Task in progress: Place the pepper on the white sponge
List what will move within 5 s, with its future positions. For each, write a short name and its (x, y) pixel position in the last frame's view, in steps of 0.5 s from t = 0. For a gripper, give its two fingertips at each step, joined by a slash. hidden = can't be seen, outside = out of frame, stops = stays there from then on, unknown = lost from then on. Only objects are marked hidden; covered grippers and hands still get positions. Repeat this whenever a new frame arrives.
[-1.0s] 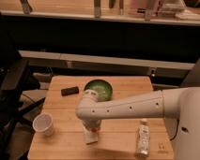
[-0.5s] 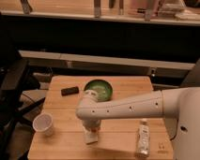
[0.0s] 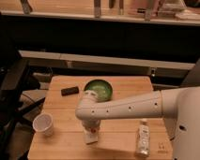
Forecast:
robot's right gripper: (94, 130)/(92, 130) (94, 130)/(91, 130) (97, 130)/(89, 130) stops

